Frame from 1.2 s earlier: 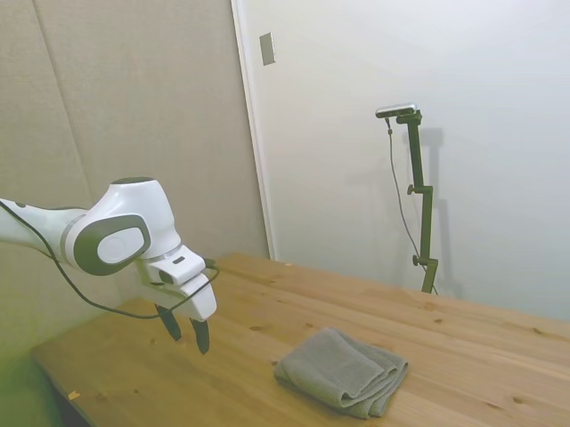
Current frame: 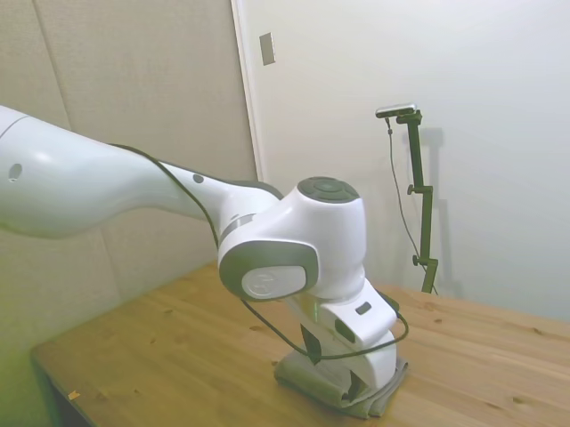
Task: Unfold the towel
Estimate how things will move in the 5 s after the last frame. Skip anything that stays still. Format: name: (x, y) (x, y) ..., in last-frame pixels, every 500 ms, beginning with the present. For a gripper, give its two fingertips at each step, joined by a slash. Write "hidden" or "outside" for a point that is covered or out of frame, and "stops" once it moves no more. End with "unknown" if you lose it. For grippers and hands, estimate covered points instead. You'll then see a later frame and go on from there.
gray towel: (341, 372) (341, 372) (341, 372) (341, 372) (341, 372) (340, 371) (336, 366) (328, 358) (319, 353) (310, 350) (309, 352)
gripper: (353, 396)/(319, 362) (363, 416)/(329, 375) (363, 415)/(329, 375) (357, 410)/(327, 375) (346, 401)/(330, 384) (341, 395)/(338, 391) (327, 343)/(327, 343) (293, 291)/(293, 291) (261, 280)/(261, 280) (256, 288)/(256, 288) (256, 293)/(248, 289)

